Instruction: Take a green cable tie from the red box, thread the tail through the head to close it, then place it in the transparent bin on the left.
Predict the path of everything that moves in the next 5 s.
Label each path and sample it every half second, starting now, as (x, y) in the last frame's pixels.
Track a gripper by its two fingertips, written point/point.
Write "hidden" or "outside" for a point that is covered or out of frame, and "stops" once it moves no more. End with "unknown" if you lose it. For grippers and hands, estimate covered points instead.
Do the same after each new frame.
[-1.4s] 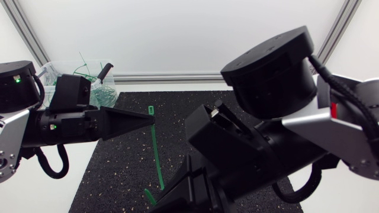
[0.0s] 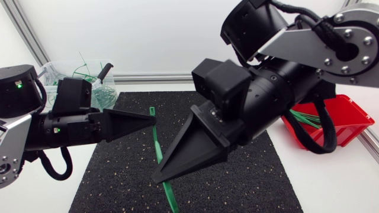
green cable tie: (162, 164) (165, 164) (163, 162) (158, 158) (161, 158) stops
robot's left gripper: (157, 121)/(157, 121) (159, 124)/(159, 124) (158, 121)/(158, 121) (154, 123)/(154, 123) (155, 129)/(155, 129) (155, 128)/(155, 128) (157, 130)/(157, 130) stops
robot's right gripper: (151, 183)/(151, 183) (150, 174)/(150, 174) (148, 167)/(148, 167) (140, 150)/(140, 150) (143, 137)/(143, 138) (142, 140)/(143, 142) (141, 142)/(143, 143) (141, 142)/(142, 144) (141, 142)/(142, 144) (141, 142)/(142, 144) (143, 139)/(144, 141)

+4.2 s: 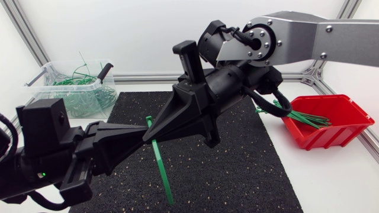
green cable tie: (160, 160) (160, 160) (162, 160) (163, 168) (166, 174) (158, 165) (150, 156) (147, 150) (146, 143) (149, 144) (147, 138)
robot's left gripper: (157, 132)/(157, 132) (157, 132)/(157, 132) (157, 133)/(157, 133) (162, 138)/(162, 138) (160, 138)/(160, 138) (161, 140)/(161, 140) (142, 113)/(142, 113) (140, 95)/(140, 95) (144, 90)/(144, 90) (148, 88)/(148, 88) (146, 87)/(146, 87)
robot's right gripper: (141, 142)/(142, 144) (141, 142)/(142, 144) (143, 139)/(144, 140) (143, 138)/(145, 140) (146, 131)/(149, 136) (143, 124)/(152, 142) (158, 114)/(167, 133) (171, 116)/(179, 125) (174, 136)/(179, 130) (175, 161)/(174, 137) (168, 165)/(160, 132)

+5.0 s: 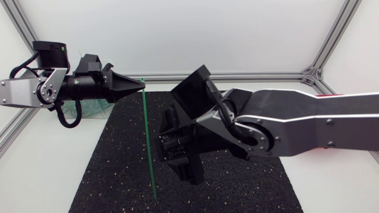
robot's left gripper: (146, 87)/(146, 87) (147, 89)/(147, 89) (147, 90)/(147, 90) (147, 92)/(147, 92) (147, 93)/(147, 93) (145, 92)/(145, 92) (145, 92)/(145, 92) (145, 90)/(145, 90) (144, 90)/(144, 90) (147, 90)/(147, 90) (151, 98)/(151, 98)
robot's right gripper: (168, 165)/(160, 132) (164, 171)/(151, 142) (160, 173)/(143, 149) (156, 181)/(136, 167) (158, 185)/(138, 176) (155, 184)/(141, 177) (151, 181)/(145, 179) (148, 185)/(143, 184) (147, 183)/(146, 183) (134, 165)/(134, 165) (132, 170)/(132, 170)

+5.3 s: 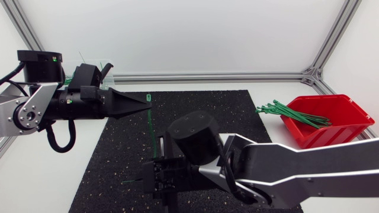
green cable tie: (152, 144) (156, 155) (162, 163) (171, 166) (178, 164) (179, 156) (181, 149) (183, 145) (184, 146) (183, 146) (180, 142)
robot's left gripper: (152, 106)/(152, 106) (154, 118)/(154, 118) (160, 125)/(160, 125) (162, 128)/(162, 128) (165, 127)/(165, 127) (164, 119)/(164, 119) (171, 117)/(171, 117) stops
robot's right gripper: (131, 181)/(131, 181) (135, 202)/(135, 202) (157, 198)/(157, 198) (165, 186)/(165, 186) (173, 158)/(173, 158) (166, 150)/(166, 150) (164, 145)/(164, 145) (167, 137)/(167, 137) (172, 133)/(172, 133) (162, 129)/(162, 129) (161, 123)/(161, 123)

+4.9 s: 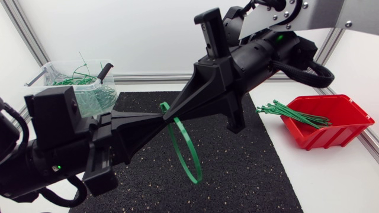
green cable tie: (181, 143) (178, 137) (178, 137) (178, 138) (178, 139) (177, 137) (176, 135) (177, 136) (179, 140) (179, 143) (179, 143)
robot's left gripper: (172, 119)/(172, 119) (166, 112)/(166, 112) (168, 113)/(168, 113) (168, 114)/(168, 114) (169, 115)/(169, 115) (169, 114)/(169, 114) (170, 112)/(170, 112) (173, 120)/(173, 120) (169, 115)/(169, 115) (171, 123)/(171, 123) (171, 122)/(171, 122)
robot's right gripper: (162, 122)/(162, 122) (161, 122)/(161, 122) (160, 122)/(160, 122) (159, 120)/(159, 120) (158, 121)/(158, 121) (155, 119)/(155, 119) (155, 116)/(155, 116) (156, 115)/(156, 115) (160, 116)/(160, 116) (157, 117)/(157, 117) (158, 115)/(161, 123)

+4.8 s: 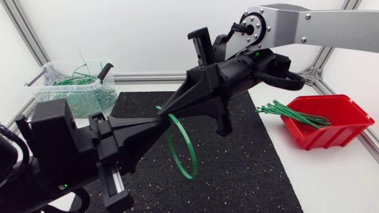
robot's right gripper: (157, 116)/(158, 119) (157, 113)/(162, 125) (159, 112)/(166, 126) (173, 100)/(178, 114) (169, 92)/(173, 104) (160, 96)/(166, 109) (154, 100)/(160, 112) (152, 101)/(157, 111) (155, 107)/(155, 108) (157, 106)/(157, 106) (153, 112)/(153, 112)

